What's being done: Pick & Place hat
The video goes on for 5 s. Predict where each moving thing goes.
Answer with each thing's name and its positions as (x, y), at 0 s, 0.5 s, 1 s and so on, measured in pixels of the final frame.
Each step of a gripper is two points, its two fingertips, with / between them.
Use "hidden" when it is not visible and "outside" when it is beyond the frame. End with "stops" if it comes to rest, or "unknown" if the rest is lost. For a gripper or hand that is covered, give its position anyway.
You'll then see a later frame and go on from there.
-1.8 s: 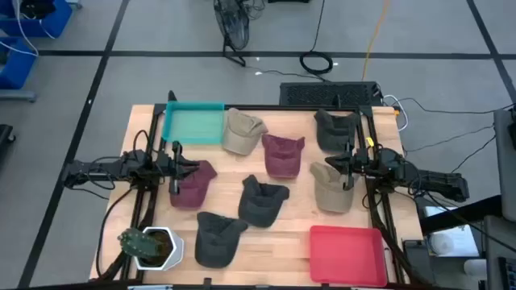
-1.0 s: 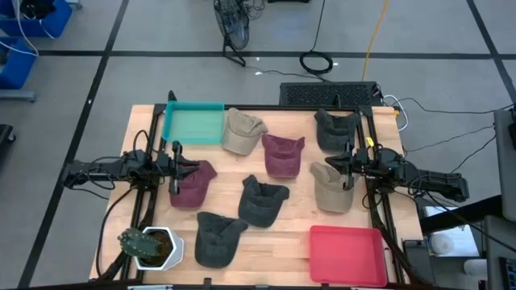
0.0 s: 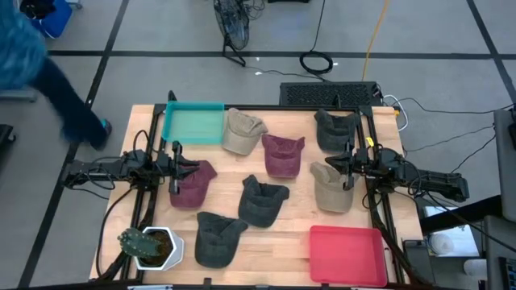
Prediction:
robot's right gripper: (322, 161)/(322, 161) (322, 161)/(322, 161) (322, 161)/(322, 161) (322, 161)/(322, 161) (322, 161)/(322, 161) (322, 161)/(322, 161) (323, 161)/(323, 161) (326, 157)/(326, 157) (324, 160)/(324, 159) (315, 164)/(315, 159) (315, 172)/(315, 166)

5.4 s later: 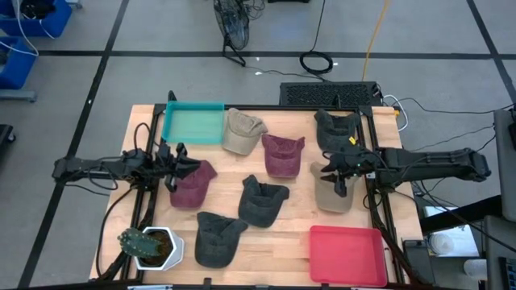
beige cap: (332, 187) (332, 187) (332, 187) (332, 187) (332, 188) (332, 188) (326, 183) (328, 198) (330, 214) (336, 231) (342, 244)
robot's left gripper: (203, 164)/(202, 167) (206, 170)/(205, 173) stops
robot's right gripper: (320, 177)/(320, 171) (322, 182)/(323, 175) (324, 183)/(325, 173) (335, 187)/(337, 177) (331, 190)/(333, 182) (332, 189)/(333, 185) (328, 180)/(328, 180) (327, 186)/(327, 186) (333, 209)/(333, 209) (342, 229)/(342, 229) (349, 245)/(349, 245)

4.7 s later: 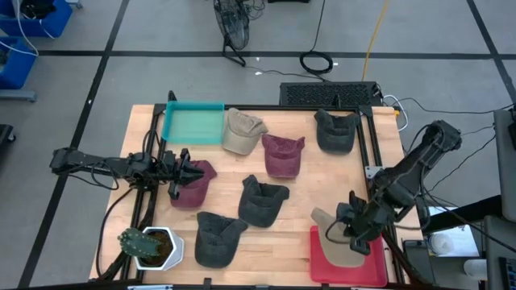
beige cap: (339, 238) (344, 248) (344, 255) stops
robot's left gripper: (206, 173)/(205, 176) (206, 172)/(205, 175) (206, 172)/(205, 175) (206, 172)/(205, 175) (205, 170)/(205, 173) (204, 165)/(203, 168) (209, 167)/(209, 170) (226, 173)/(226, 177) (231, 161)/(230, 165) (232, 150)/(231, 154) (235, 152)/(235, 155)
robot's right gripper: (345, 237)/(345, 237) (350, 251)/(350, 251) (347, 258)/(347, 258) (346, 264)/(346, 264) (349, 253)/(349, 253) (351, 253)/(352, 251) (339, 241)/(339, 234) (296, 202)/(297, 195) (272, 186)/(274, 180) (269, 179)/(270, 173) (257, 176)/(258, 170)

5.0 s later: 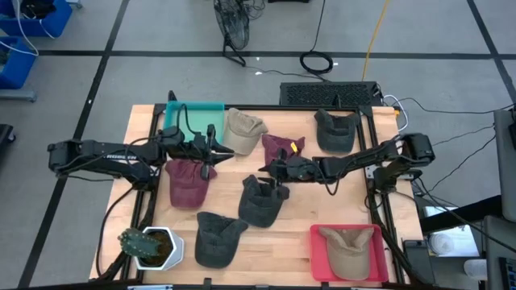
robot's left gripper: (235, 152)/(235, 155) (230, 141)/(229, 144) (236, 156)/(236, 159) (237, 162)/(237, 165) (237, 161)/(237, 164) (231, 154)/(232, 157) (228, 156)/(230, 159) (231, 161)/(233, 164) (238, 154)/(241, 161) (235, 146)/(238, 154) (232, 148)/(232, 157)
robot's right gripper: (257, 176)/(258, 170) (260, 176)/(261, 170) (265, 184)/(265, 178) (266, 187)/(266, 181) (267, 189)/(268, 182) (267, 189)/(267, 182) (267, 188)/(267, 182) (266, 188)/(266, 181) (269, 185)/(269, 178) (273, 186)/(273, 179) (277, 187)/(277, 180)

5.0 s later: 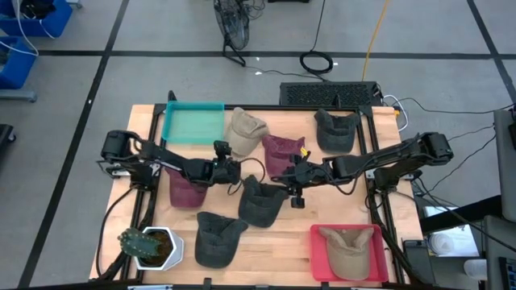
beige cap: (245, 132) (245, 132) (247, 130) (252, 129) (256, 133) (266, 136) (265, 135) (262, 138) (258, 142) (257, 145) (255, 146)
maroon cap: (283, 155) (283, 155) (283, 155) (285, 159) (293, 165) (296, 168) stops
robot's left gripper: (232, 148)/(232, 157) (231, 147)/(229, 155) (232, 136)/(233, 144) (237, 140)/(237, 140) (240, 138)/(241, 138) (245, 146)/(246, 147) (246, 144)/(247, 145) stops
robot's right gripper: (277, 187)/(277, 180) (280, 190)/(280, 183) (281, 190)/(280, 183) (282, 191)/(281, 184) (286, 191)/(285, 185) (272, 176)/(273, 168) (260, 162)/(263, 152) (256, 147)/(260, 138) (255, 153)/(258, 144) (257, 143)/(258, 141) (256, 142)/(256, 142)

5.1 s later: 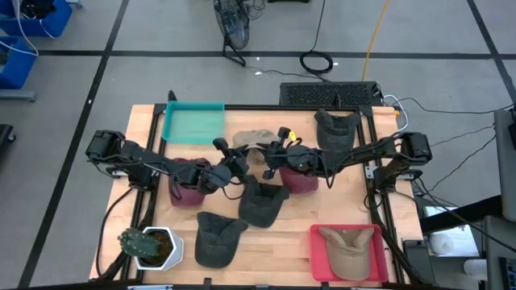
beige cap: (255, 147) (266, 154) (276, 161) (287, 176) (298, 197) (311, 215) (332, 226) (339, 232) (343, 235) (346, 240) (347, 246)
robot's left gripper: (248, 145)/(249, 147) (233, 142)/(239, 151) (224, 143)/(232, 153) (229, 145)/(236, 155) (229, 145)/(236, 155) (228, 146)/(235, 156) (229, 148)/(236, 158) stops
robot's right gripper: (256, 142)/(256, 142) (267, 133)/(267, 133) (294, 151)/(294, 150) (304, 183)/(304, 183) (316, 191)/(317, 190) (324, 207)/(324, 206) (338, 209)/(338, 208) (347, 202)/(347, 201) (346, 211)/(346, 210) (347, 229)/(347, 228) (351, 241)/(351, 240)

